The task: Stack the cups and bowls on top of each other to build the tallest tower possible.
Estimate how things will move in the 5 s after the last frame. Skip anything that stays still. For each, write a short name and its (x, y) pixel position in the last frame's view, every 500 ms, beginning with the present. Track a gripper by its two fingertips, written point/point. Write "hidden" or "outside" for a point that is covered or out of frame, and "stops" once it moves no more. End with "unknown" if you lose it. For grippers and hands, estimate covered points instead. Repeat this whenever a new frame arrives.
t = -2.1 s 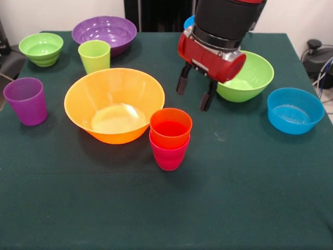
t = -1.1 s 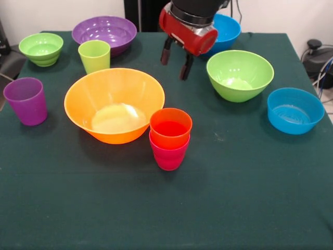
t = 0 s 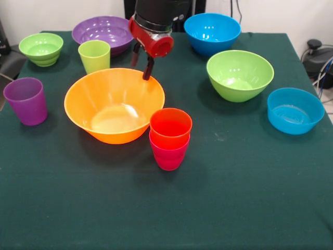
large orange bowl: (114, 105) (121, 103) (124, 106) (120, 107) (125, 108) (126, 107) (129, 106) (137, 103) (146, 94) (152, 89) (156, 81)
orange cup: (171, 131) (171, 131) (171, 131) (171, 131) (180, 133) (181, 132) (182, 132) (185, 132) (184, 126) stops
pink cup: (169, 147) (169, 147) (169, 147) (169, 147) (177, 147) (177, 147) (178, 147) (181, 146) (182, 142) stops
gripper: (144, 77)/(135, 67) (146, 76)/(138, 65) (141, 77)/(133, 67) (142, 84)/(133, 75) (139, 83)/(137, 81) (141, 82)/(139, 80) (143, 82)/(141, 80) (152, 80)/(150, 78) (157, 72)/(155, 70) (161, 66)/(159, 64) (160, 58)/(159, 56)

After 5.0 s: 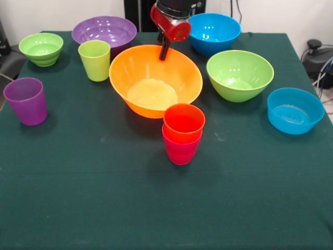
large orange bowl: (156, 81) (157, 74) (157, 66) (150, 65) stops
gripper: (160, 59)/(159, 57) (161, 52)/(159, 50) (157, 42)/(155, 41) (161, 40)/(154, 31) (160, 34)/(153, 25) (159, 24)/(152, 15) (144, 23)/(136, 14) (111, 23)/(104, 13) (86, 26)/(80, 16) (73, 38)/(67, 29) (69, 52)/(62, 42)

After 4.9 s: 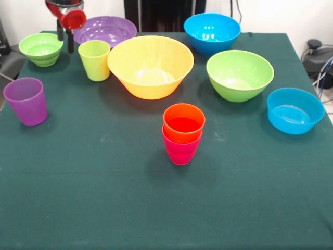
small green bowl: (42, 49) (42, 49) (42, 49) (42, 49) (42, 49) (38, 47) (42, 44) (37, 40) (35, 40) (30, 41) (30, 38)
gripper: (69, 51)/(62, 42) (70, 57)/(62, 48) (70, 56)/(61, 48) (68, 56)/(59, 48) (60, 56)/(52, 47) (56, 56)/(47, 48) (63, 59)/(54, 51) (45, 49)/(45, 49) (46, 52)/(46, 52) (41, 54)/(41, 54) (42, 51)/(42, 51)

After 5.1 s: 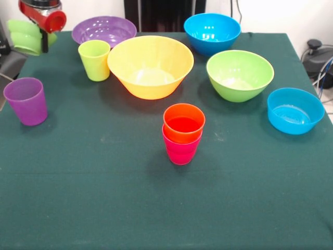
small green bowl: (31, 37) (50, 39) (87, 42) (116, 39) (122, 43) (121, 54) (133, 63) (154, 81) (171, 96) (179, 90) (181, 92)
gripper: (43, 51)/(43, 51) (66, 53)/(66, 53) (107, 55)/(107, 55) (137, 52)/(137, 52) (145, 59)/(145, 59) (143, 72)/(143, 72) (158, 80)/(158, 80) (175, 96)/(175, 96) (194, 112)/(194, 112) (205, 106)/(205, 106) (202, 104)/(202, 104)

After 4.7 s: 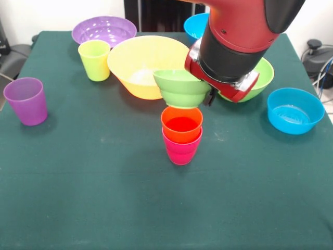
small green bowl: (183, 88) (181, 95) (186, 101) (190, 97) (187, 91) (185, 94) (184, 101) (185, 107) (185, 109) (187, 110) (190, 112)
gripper: (204, 103)/(204, 103) (203, 109)/(203, 109) (209, 117)/(209, 117) (213, 113)/(213, 113) (209, 105)/(209, 105) (208, 110)/(208, 110) (206, 116)/(206, 116) (203, 124)/(203, 124) (203, 127)/(203, 127) (206, 129)/(206, 129) (211, 128)/(211, 128)

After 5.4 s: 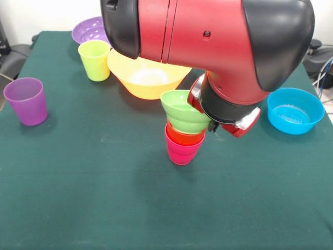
small green bowl: (188, 111) (186, 113) (184, 112) (187, 102) (194, 91) (204, 70) (205, 65) (203, 70) (194, 88) (190, 97) (189, 101)
orange cup: (186, 128) (185, 129) (183, 128) (183, 126) (183, 126) (183, 126) (183, 126) (183, 126) (181, 126) (176, 129) (174, 132)
pink cup: (184, 143) (183, 144) (182, 144) (181, 143) (181, 143) (181, 143) (181, 143) (181, 143) (180, 143) (175, 146) (173, 149)
gripper: (209, 128)/(209, 128) (207, 132)/(207, 132) (205, 128)/(205, 128) (207, 119)/(207, 119) (216, 105)/(216, 105) (226, 83)/(226, 83) (226, 80)/(226, 80) (222, 87)/(222, 87) (214, 105)/(214, 105) (206, 117)/(206, 117) (205, 121)/(205, 121)

